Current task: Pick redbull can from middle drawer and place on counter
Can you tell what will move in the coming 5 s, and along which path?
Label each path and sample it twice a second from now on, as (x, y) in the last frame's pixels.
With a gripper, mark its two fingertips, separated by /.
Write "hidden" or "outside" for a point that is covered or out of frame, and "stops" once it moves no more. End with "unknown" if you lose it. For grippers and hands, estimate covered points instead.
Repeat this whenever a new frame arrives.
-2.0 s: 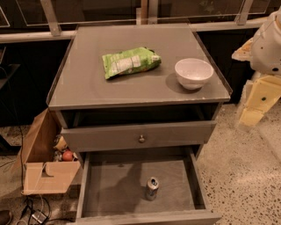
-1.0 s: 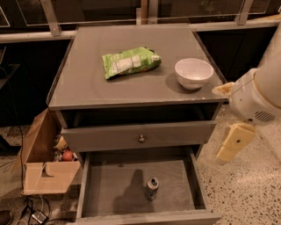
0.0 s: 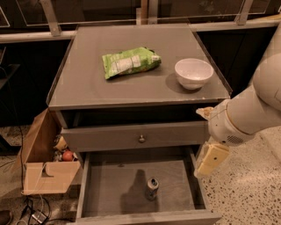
robot gripper with yellow fingers: (196, 111)/(197, 176) (187, 134)/(186, 195) (179, 152)/(177, 210) (178, 157)/(175, 213) (174, 163)/(169, 215) (169, 170)/(161, 215) (167, 173)/(158, 217) (165, 172)/(155, 213) (163, 171)/(152, 210) (161, 172)/(149, 209) (160, 174)/(149, 211)

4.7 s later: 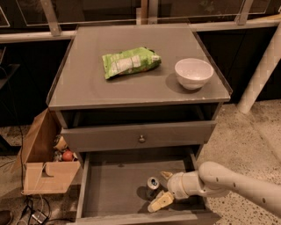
Red Bull can: (152, 189) (152, 189) (152, 189) (151, 190) (150, 191) (148, 191) (147, 191) (145, 187) (144, 186) (141, 176) (140, 167)
robot gripper with yellow fingers: (161, 173)/(149, 210) (159, 174)/(149, 210) (157, 177)/(148, 206) (156, 179)/(148, 202) (155, 181)/(148, 198) (154, 182)/(147, 195) (152, 181)/(145, 195) (151, 177)/(144, 191) (149, 176)/(142, 190) (147, 166)/(139, 181) (145, 157)/(137, 173)

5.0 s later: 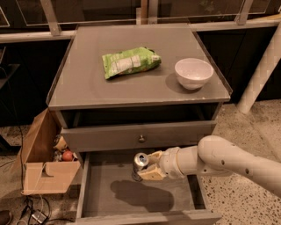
Red Bull can: (140, 167) (140, 165) (142, 156) (142, 152) (142, 149) (145, 139) (146, 126) (148, 115) (150, 104) (151, 95) (154, 96)
robot gripper with yellow fingers: (145, 157)/(137, 173) (145, 155)/(138, 171) (147, 146)/(140, 163) (146, 143)/(140, 159) (146, 139)/(140, 156) (150, 128)/(144, 146) (151, 115)/(146, 133) (152, 103)/(147, 121) (153, 91)/(149, 109) (153, 82)/(149, 100) (156, 82)/(152, 102)

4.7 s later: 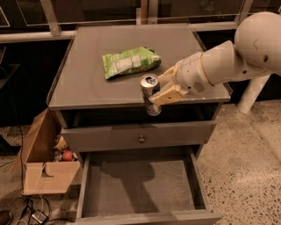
Red Bull can: (151, 95) (155, 97) (151, 81) (145, 64) (139, 61) (131, 58) (127, 63) (125, 69) (126, 70) (129, 68) (130, 66)
robot gripper with yellow fingers: (153, 81)/(149, 100) (157, 83)/(153, 103) (154, 66)/(150, 87) (149, 48)/(144, 69) (143, 45)/(138, 65) (135, 43)/(131, 61) (131, 47)/(127, 65) (129, 53)/(125, 71) (131, 54)/(126, 71) (133, 52)/(129, 69) (134, 51)/(130, 67)

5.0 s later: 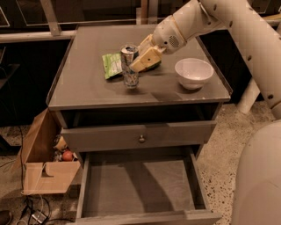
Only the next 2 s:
Red Bull can: (130, 66) (127, 71) (126, 73) stops
robot gripper with yellow fingers: (134, 51)/(130, 67) (131, 56)/(127, 72) (131, 58)/(126, 73) stops

